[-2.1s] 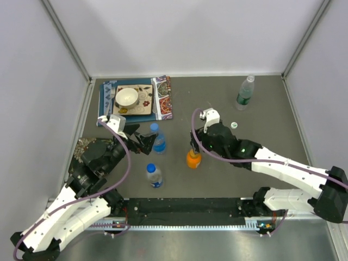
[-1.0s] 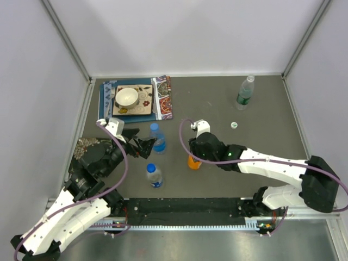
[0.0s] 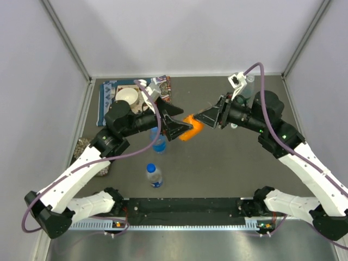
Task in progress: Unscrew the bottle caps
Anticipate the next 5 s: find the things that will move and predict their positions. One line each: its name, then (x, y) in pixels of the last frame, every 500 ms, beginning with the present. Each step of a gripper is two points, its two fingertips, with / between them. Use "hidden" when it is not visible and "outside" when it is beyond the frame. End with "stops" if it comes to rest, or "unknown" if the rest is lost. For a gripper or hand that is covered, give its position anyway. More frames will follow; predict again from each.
orange juice bottle: (191, 127) (190, 125) (192, 123) (195, 122) (192, 119) (189, 117) (189, 123) (190, 134) (191, 144) (193, 146) (189, 129)
orange bottle cap: hidden hidden hidden (206, 113) (201, 109) (198, 107) (198, 113) (199, 123) (200, 133) (202, 135) (196, 118)
robot's left gripper: (183, 111)/(192, 125) (191, 119)/(195, 135) (193, 123)/(195, 135) (194, 120)/(201, 133) (188, 116)/(199, 127) (187, 115)/(198, 126) (187, 116)/(198, 128) (199, 135)/(199, 148) (198, 149)/(191, 160) (198, 150)/(191, 161) (194, 128)/(196, 142)
robot's right gripper: (195, 115)/(199, 113) (194, 115)/(198, 112) (194, 112)/(198, 109) (195, 105)/(205, 100) (197, 99)/(207, 97) (194, 101)/(202, 100) (195, 103)/(199, 102) (195, 120)/(197, 114) (199, 137)/(196, 127) (201, 141)/(199, 128) (211, 100)/(223, 82)

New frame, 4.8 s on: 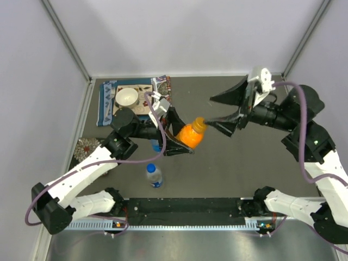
orange juice bottle: (192, 134) (185, 121) (181, 113) (180, 115) (183, 120) (186, 134) (185, 147) (187, 143) (180, 133) (170, 123) (167, 127)
orange bottle cap: (200, 123) (192, 109) (186, 99) hidden (191, 108) (195, 122) (198, 140) (211, 149) hidden hidden hidden
robot's left gripper: (197, 137)/(194, 150) (189, 119)/(197, 132) (179, 111)/(191, 122) (179, 112)/(191, 123) (181, 116)/(192, 128) (190, 132)/(192, 147) (192, 147)/(185, 162) (192, 148)/(185, 163) (190, 133)/(190, 147) (173, 121)/(178, 136) (169, 126)/(175, 141)
robot's right gripper: (204, 119)/(210, 98) (205, 88)/(218, 78) (182, 100)/(199, 93) (182, 99)/(192, 95) (184, 105)/(190, 101) (191, 126)/(192, 117) (196, 147)/(193, 135) (203, 154)/(198, 142) (211, 105)/(217, 97) (219, 128)/(226, 129) (211, 126)/(218, 127)

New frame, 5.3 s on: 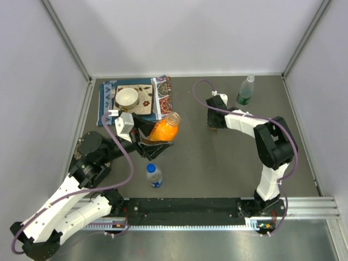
orange juice bottle: (165, 129) (166, 129) (167, 130) (172, 129) (178, 128) (179, 128) (179, 128) (192, 98) (213, 93) (214, 98) (212, 101)
robot's left gripper: (168, 127)/(174, 141) (168, 127)/(174, 141) (169, 128)/(175, 142) (174, 127)/(180, 140) (179, 128)/(185, 139) (181, 128)/(186, 140) (181, 128)/(186, 140) (160, 118)/(174, 133) (141, 119)/(157, 134) (146, 125)/(162, 139) (150, 126)/(165, 140)
robot's right gripper: (211, 125)/(217, 125) (211, 124)/(217, 125) (209, 124)/(219, 125) (209, 80)/(223, 80) (191, 119)/(197, 110) (182, 123)/(189, 116) (184, 120)/(186, 118) (196, 94)/(202, 92) (215, 83)/(222, 83) (215, 90)/(221, 90) (213, 92)/(218, 93)

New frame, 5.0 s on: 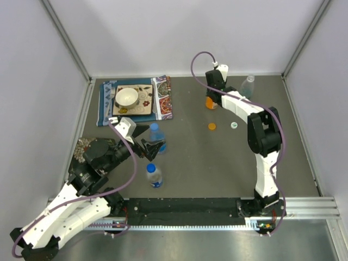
clear bottle with light blue label: (158, 139) (158, 139) (158, 139) (158, 139) (158, 139) (158, 139) (158, 139) (164, 134) (182, 119) (200, 105) (190, 120)
light blue bottle cap: (154, 127) (154, 127) (154, 127) (154, 127) (154, 127) (154, 127) hidden (154, 127) hidden hidden (211, 99)
robot's left gripper: (150, 126)/(165, 140) (150, 127)/(166, 140) (150, 128)/(166, 141) (150, 129)/(165, 141) (150, 129)/(165, 141) (113, 126)/(133, 125) (98, 133)/(117, 128) (100, 135)/(119, 130) (105, 131)/(125, 128) (147, 96)/(165, 100) (180, 102)/(187, 115)
robot's right gripper: (213, 92)/(218, 93) (212, 92)/(217, 93) (209, 94)/(219, 95) (208, 96)/(220, 97) (205, 82)/(221, 84) (163, 115)/(177, 106) (148, 128)/(161, 118) (150, 129)/(158, 123) (165, 121)/(171, 117) (210, 89)/(216, 88) (206, 101)/(210, 100)

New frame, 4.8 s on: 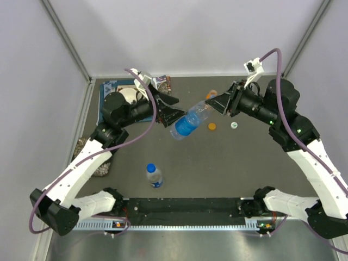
clear bottle with light blue label: (192, 119) (187, 122) (185, 122) (194, 131) (186, 113) (183, 109) (181, 109) (180, 115) (182, 128) (183, 141) (185, 146)
light blue bottle cap: (213, 98) (209, 99) (206, 99) (216, 111) (200, 95) hidden hidden hidden hidden hidden (203, 126)
robot's left gripper: (179, 100)/(187, 110) (183, 111)/(187, 127) (185, 120)/(186, 130) (194, 129)/(196, 139) (182, 119)/(190, 129) (175, 113)/(184, 121) (174, 114)/(183, 122) (180, 119)/(187, 129) (188, 136)/(186, 148) (186, 153)/(181, 162) (188, 145)/(185, 155)
robot's right gripper: (207, 100)/(211, 99) (202, 100)/(205, 98) (199, 99)/(202, 98) (199, 98)/(207, 94) (205, 90)/(217, 89) (190, 86)/(203, 85) (188, 87)/(192, 87) (189, 94)/(193, 91) (195, 117)/(195, 110) (200, 139)/(196, 130) (198, 136)/(195, 124)

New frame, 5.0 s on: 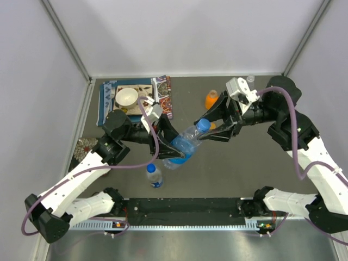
clear bottle with light blue label: (185, 145) (184, 132) (183, 118) (178, 106) (179, 112) (181, 117) (182, 123) (186, 137) (187, 139) (174, 134) (158, 126)
light blue bottle cap: (203, 125) (201, 109) (194, 95) hidden hidden hidden (194, 98) (202, 115) (209, 119) hidden hidden
robot's left gripper: (188, 144)/(186, 154) (187, 132)/(188, 141) (182, 117)/(189, 125) (173, 111)/(182, 117) (172, 112)/(181, 118) (173, 113)/(181, 119) (183, 124)/(187, 132) (187, 144)/(185, 153) (188, 142)/(186, 151) (177, 129)/(179, 139) (159, 123)/(164, 132)
robot's right gripper: (197, 136)/(194, 123) (193, 124)/(197, 101) (189, 89)/(204, 80) (183, 84)/(201, 83) (182, 86)/(193, 85) (185, 86)/(189, 85) (189, 99)/(192, 95) (196, 130)/(195, 123) (203, 126)/(202, 118) (221, 87)/(227, 86) (204, 117)/(208, 117)

